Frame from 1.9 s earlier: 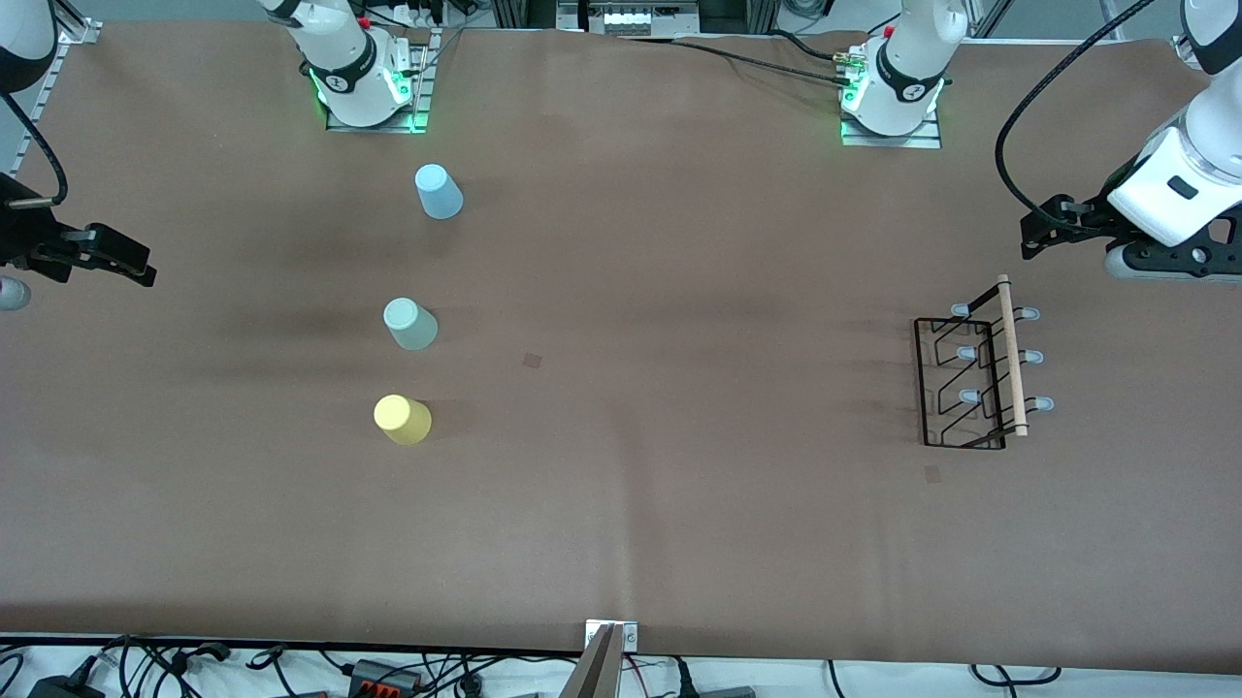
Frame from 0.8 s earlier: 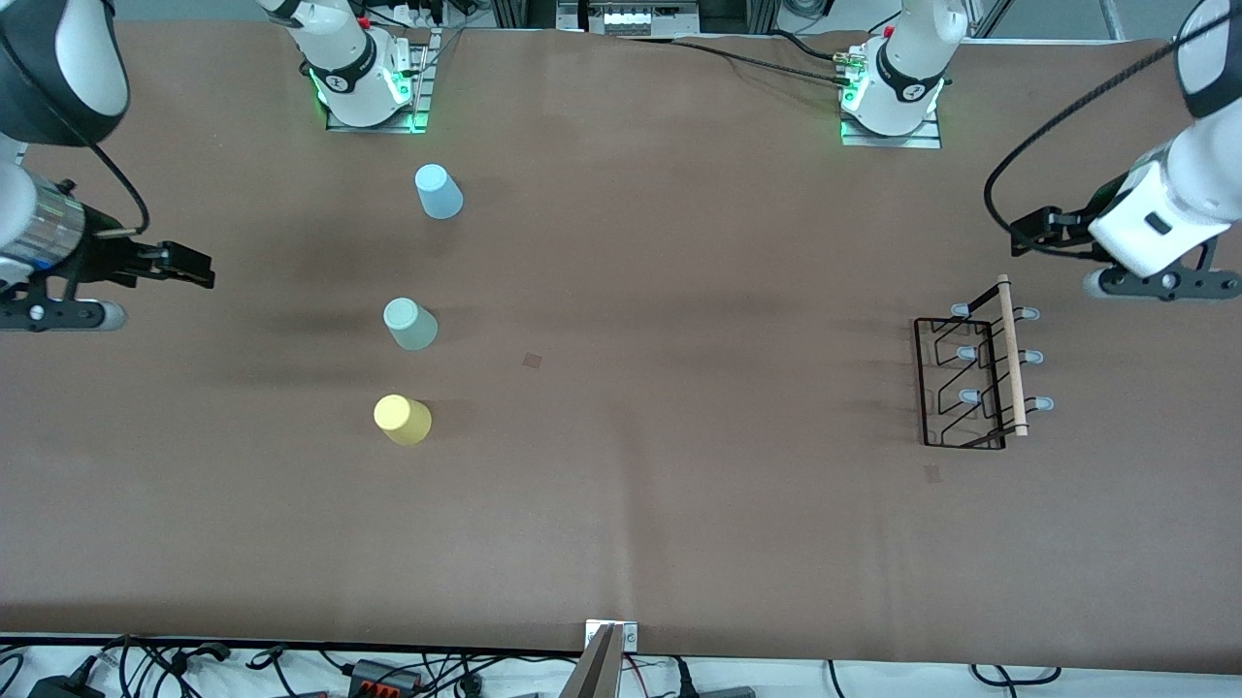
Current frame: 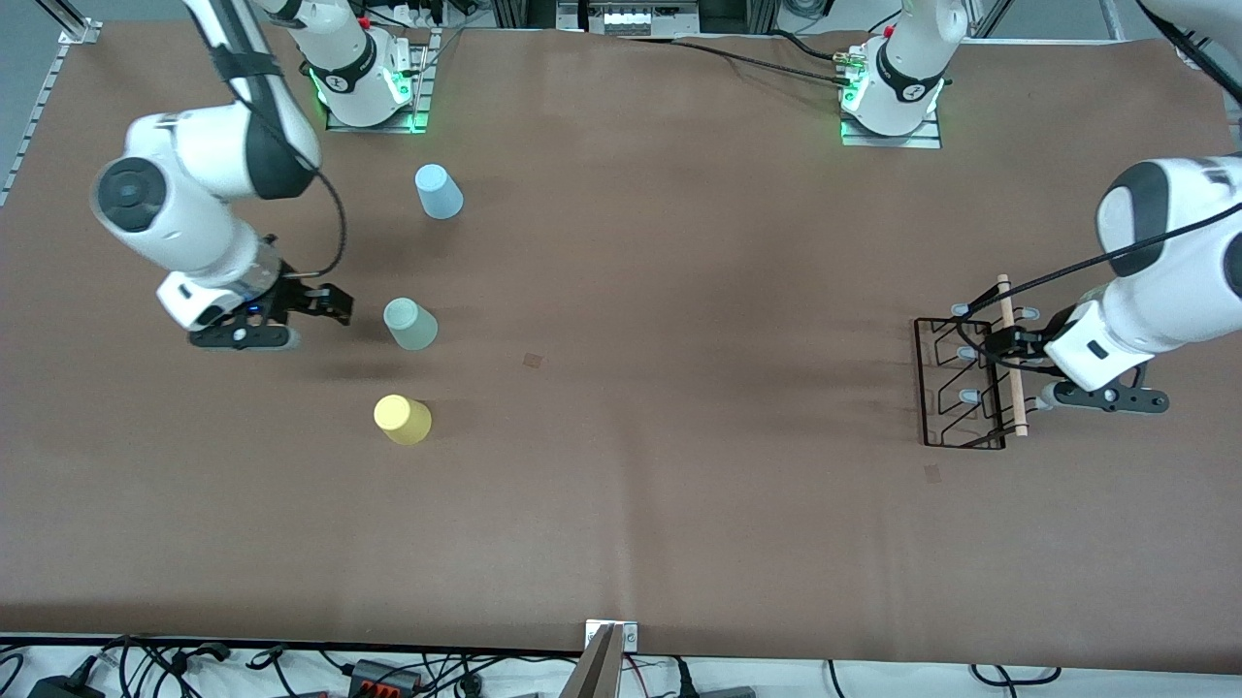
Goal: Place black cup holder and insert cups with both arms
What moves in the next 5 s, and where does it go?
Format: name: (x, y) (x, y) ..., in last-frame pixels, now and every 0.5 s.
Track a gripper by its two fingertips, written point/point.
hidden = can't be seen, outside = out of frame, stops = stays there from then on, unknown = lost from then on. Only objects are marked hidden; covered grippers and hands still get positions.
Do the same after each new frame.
black wire cup holder with wooden handle: (980, 370) (980, 370) (979, 370) (957, 359) (831, 334) (710, 313) (663, 298) stops
pale green cup: (409, 324) (409, 324) (409, 324) (409, 324) (409, 324) (393, 325) (338, 305) (319, 297) (350, 292) (491, 249) (599, 226)
robot's left gripper: (992, 360)/(1055, 366) (997, 366)/(1032, 370) (1008, 366)/(1017, 368) (1004, 350)/(1014, 352) (848, 327)/(859, 330) (703, 301)/(714, 303) (658, 288)/(668, 290) (650, 287)/(668, 289) (688, 296)/(749, 299) (895, 305)/(964, 316) (1044, 290)/(1120, 297)
robot's right gripper: (288, 321)/(345, 321) (346, 324)/(398, 326) (365, 330)/(416, 332) (374, 320)/(423, 322) (378, 319)/(424, 320) (379, 325)/(414, 325) (296, 292)/(338, 292) (288, 289)/(330, 289) (296, 287)/(338, 289) (473, 230)/(512, 243) (587, 205)/(622, 222)

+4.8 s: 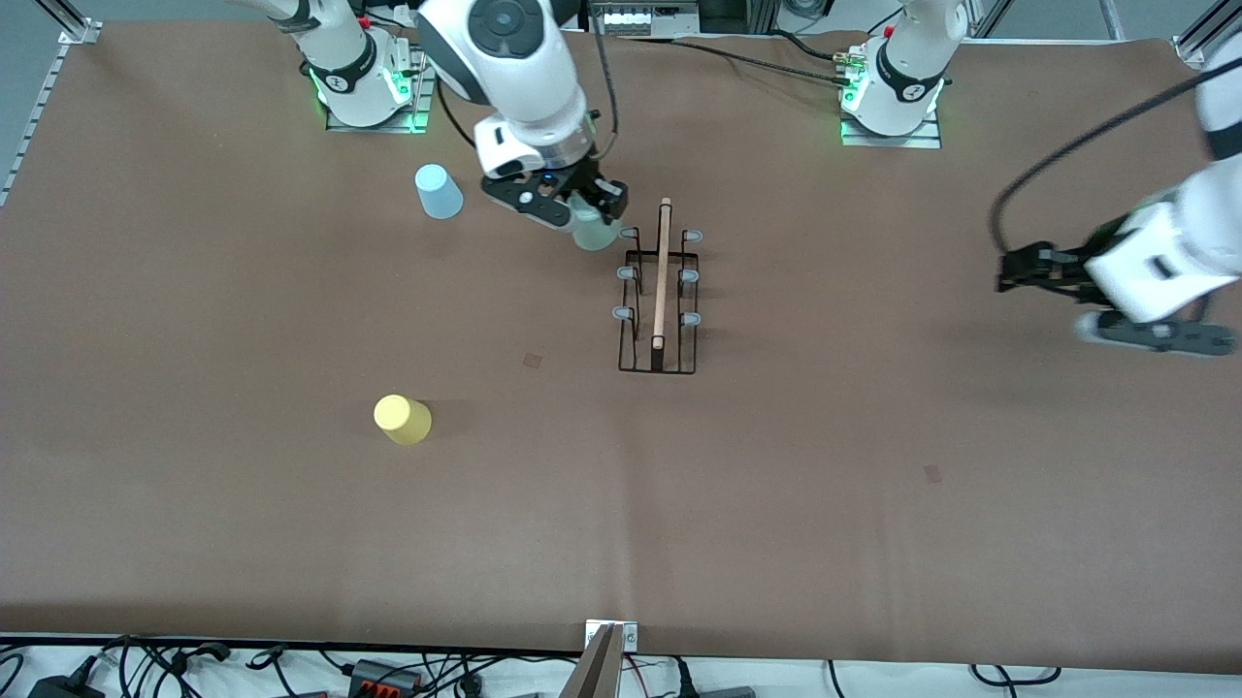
pale green cup: (592, 223) (609, 230) (624, 240) (627, 250) stops
yellow cup: (402, 419) (402, 419) (402, 419) (402, 419) (402, 419) (402, 419) (402, 419) (397, 420) (442, 400) (566, 345) (618, 325)
robot's left gripper: (999, 287)/(1073, 298) (1042, 300)/(1119, 303) (1034, 273)/(1113, 276) (1017, 260)/(1097, 266) (1020, 261)/(1098, 266) (1020, 260)/(1098, 266) stops
robot's right gripper: (569, 204)/(605, 220) (602, 210)/(636, 225) (606, 223)/(639, 238) (579, 233)/(629, 253) (354, 324)/(413, 331) (328, 400)/(383, 399) (362, 417)/(415, 412) (374, 427)/(411, 422) (389, 400)/(431, 401) (559, 326)/(599, 338) (596, 315)/(634, 328)

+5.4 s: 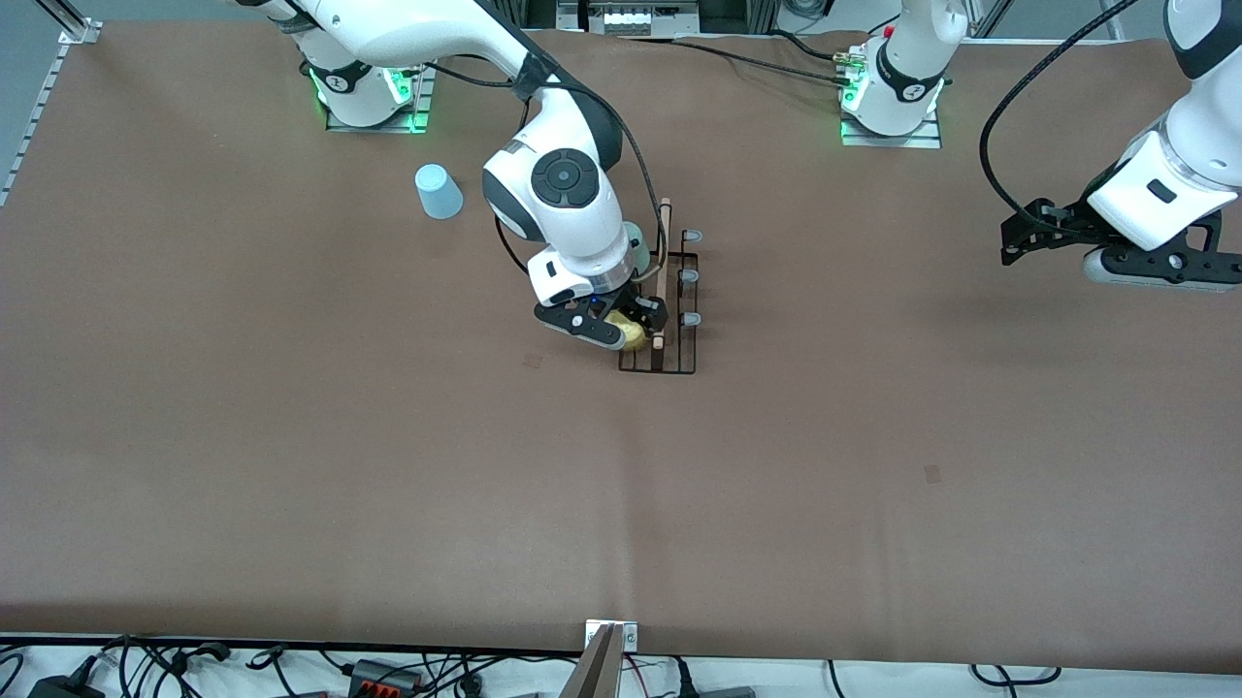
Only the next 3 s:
robot's right gripper: (603, 317)/(648, 333) (445, 334)/(497, 361) (128, 307)/(195, 330) outside/(70, 271) (6, 246)/(87, 255) stops

